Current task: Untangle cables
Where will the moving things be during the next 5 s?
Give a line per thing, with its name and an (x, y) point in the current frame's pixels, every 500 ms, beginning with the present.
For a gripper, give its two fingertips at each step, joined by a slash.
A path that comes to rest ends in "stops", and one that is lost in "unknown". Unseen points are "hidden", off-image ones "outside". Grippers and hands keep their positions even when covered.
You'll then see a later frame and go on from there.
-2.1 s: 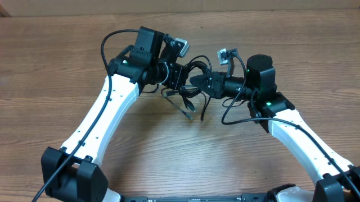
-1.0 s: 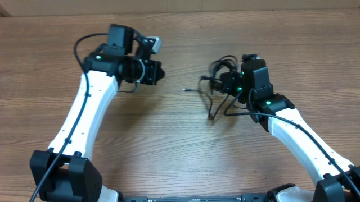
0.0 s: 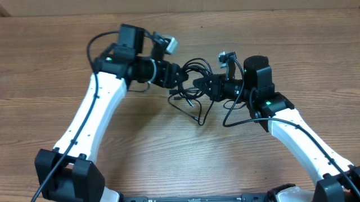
tangled black cable bundle: (192, 86) (192, 92) (193, 88) (192, 81) (199, 80) (206, 84) (197, 92) (196, 97) (198, 101) (200, 100) (203, 96)
robot's left gripper: (178, 73)/(188, 77) (185, 80)/(185, 80) (189, 72)/(189, 72) (190, 60)/(190, 60) (180, 55)/(180, 55) (164, 68)/(170, 63) (174, 84)/(185, 83) (173, 81)/(174, 81) (173, 69)/(173, 69) (182, 67)/(182, 67) (180, 73)/(183, 73)
robot's right gripper: (196, 82)/(196, 82) (191, 89)/(191, 89) (195, 93)/(195, 93) (197, 85)/(197, 85) (212, 80)/(212, 80) (210, 88)/(210, 88) (202, 93)/(202, 93) (198, 100)/(199, 100) (202, 106)/(202, 106) (204, 103)/(204, 103) (216, 99)/(216, 99)

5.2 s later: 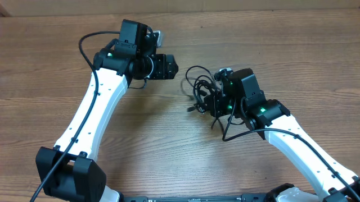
tangled black cable bundle: (204, 94) (196, 103) (195, 105) (197, 104) (197, 104) (197, 103) (204, 82) (202, 109) (179, 129) (170, 136) (170, 136)
robot's left gripper: (155, 70)/(178, 69) (168, 71)/(190, 75) (174, 74)/(191, 78) (163, 65)/(181, 70) (178, 72)/(193, 80) (180, 73)/(181, 73) (194, 75)/(194, 75) (156, 63)/(170, 63) (158, 77)/(184, 76) (145, 108)/(173, 101) (145, 138)/(155, 128)
robot's right gripper: (206, 100)/(206, 100) (199, 106)/(199, 106) (197, 107)/(197, 107) (200, 106)/(201, 106) (199, 107)/(199, 107) (206, 103)/(206, 103) (207, 86)/(208, 85) (207, 113)/(208, 112) (193, 113)/(196, 113) (203, 111)/(213, 110) (206, 110)/(215, 109)

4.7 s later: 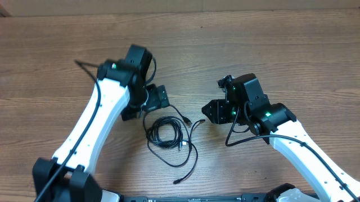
tangled black cable bundle: (170, 136) (170, 136) (172, 136) (174, 131) (175, 117) (181, 105) (191, 93) (193, 84) (215, 88) (222, 93) (223, 94)
robot's left gripper: (138, 116)/(166, 106) (148, 147)/(154, 138) (153, 143)/(153, 143) (157, 139)/(157, 139) (167, 98)/(167, 98) (176, 91)/(176, 91) (190, 77)/(191, 77) (187, 66)/(187, 66) (129, 46)/(129, 46) (132, 69)/(133, 67) (149, 85)/(161, 73)
robot's right gripper: (204, 110)/(214, 109) (206, 111)/(216, 110) (206, 112)/(216, 111) (204, 117)/(213, 116) (196, 113)/(203, 112) (187, 112)/(196, 113) (181, 99)/(191, 98) (193, 90)/(194, 89) (229, 94)/(233, 95) (213, 93)/(215, 93) (215, 104)/(225, 101)

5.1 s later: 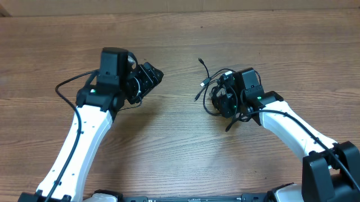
tangled black cable bundle: (223, 94) (226, 95) (219, 96) (209, 98) (199, 99) (196, 100) (195, 100) (194, 100) (206, 83) (239, 80) (271, 98)
robot's left gripper: (149, 86)/(161, 73) (142, 88)/(159, 72) (146, 85)/(164, 73) (170, 90)/(186, 89) (181, 94)/(196, 97) (181, 88)/(194, 91) (187, 85)/(187, 85) (166, 70)/(166, 70) (153, 60)/(153, 60) (89, 42)/(89, 42) (107, 53)/(109, 51)
robot's right gripper: (217, 104)/(226, 100) (218, 110)/(226, 103) (200, 101)/(200, 101) (193, 83)/(193, 83) (194, 78)/(194, 78) (194, 78)/(194, 78) (194, 77)/(194, 77) (209, 90)/(209, 90) (232, 90)/(232, 90) (289, 81)/(289, 81) (286, 75)/(298, 84)

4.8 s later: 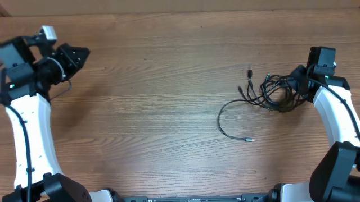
tangled black cable bundle: (271, 98) (271, 98) (271, 98) (270, 97) (270, 96) (270, 95) (255, 94) (231, 95) (206, 95) (196, 95) (196, 95)
robot's left gripper: (90, 51)/(90, 51) (139, 62)/(161, 56) (148, 61)/(173, 59) (148, 61)/(173, 59) (148, 60)/(174, 58) (148, 60)/(174, 58) (148, 60)/(174, 58) (186, 62)/(201, 63) (177, 73)/(199, 72) (151, 75)/(172, 65) (125, 74)/(145, 61)
robot's right gripper: (294, 79)/(301, 84) (283, 67)/(301, 88) (284, 76)/(290, 99) (272, 71)/(272, 71) (274, 71)/(280, 86) (281, 74)/(283, 84) (259, 55)/(259, 55) (243, 60)/(243, 60) (242, 76)/(247, 76) (203, 87)/(219, 83) (188, 69)/(203, 63)

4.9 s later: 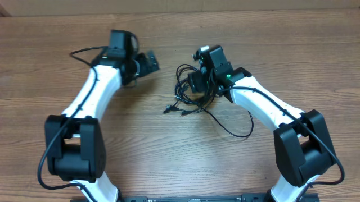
robot's left gripper: (136, 74)/(157, 63) (122, 77)/(140, 60) (120, 80)/(137, 62) (119, 81)/(137, 63) (122, 79)/(140, 63) (161, 77)/(180, 70) (181, 76)/(200, 69) (189, 64)/(203, 75) (171, 54)/(188, 70) (187, 59)/(192, 78) (206, 69)/(208, 81)
robot's right gripper: (190, 79)/(208, 72) (174, 73)/(187, 69) (168, 85)/(180, 82) (173, 80)/(185, 78) (181, 91)/(181, 91) (175, 68)/(175, 68) (181, 67)/(181, 67) (197, 47)/(197, 47) (211, 41)/(211, 41) (212, 30)/(212, 30) (209, 31)/(209, 31)

